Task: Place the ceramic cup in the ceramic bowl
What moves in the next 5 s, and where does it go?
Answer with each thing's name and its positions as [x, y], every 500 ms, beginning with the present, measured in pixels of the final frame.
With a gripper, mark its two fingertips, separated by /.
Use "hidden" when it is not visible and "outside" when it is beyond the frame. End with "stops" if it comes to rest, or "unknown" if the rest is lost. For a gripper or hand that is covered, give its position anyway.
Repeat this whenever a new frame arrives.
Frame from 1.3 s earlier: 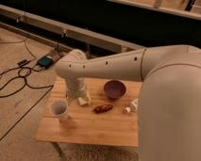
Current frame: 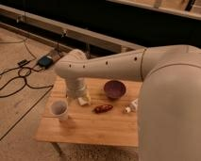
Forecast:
white ceramic cup: [60, 110] [60, 110] [60, 110] [60, 110] [60, 110] [60, 110] [60, 110] [60, 110] [60, 110] [60, 105] [66, 92]
robot's right gripper: [70, 106]/[90, 104] [70, 106]/[90, 104] [70, 106]/[90, 104] [70, 106]/[90, 104] [70, 106]/[89, 104] [63, 110]/[82, 105] [58, 112]/[76, 106] [58, 112]/[76, 106] [63, 112]/[73, 109] [67, 105]/[69, 104] [73, 92]/[75, 92]

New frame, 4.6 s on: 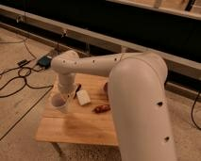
white ceramic cup: [60, 104] [68, 90] [81, 79] [95, 73] [106, 75] [114, 80] [114, 82] [114, 84] [115, 86] stops
robot's right gripper: [68, 102]/[69, 102] [76, 89]/[77, 89] [88, 78]/[89, 78] [103, 75]/[104, 75] [114, 77]/[115, 77] [120, 82]/[121, 82] [118, 86]/[119, 86] [116, 87]/[125, 90] [112, 85]/[130, 91] [111, 85]/[128, 90] [110, 80]/[128, 86]

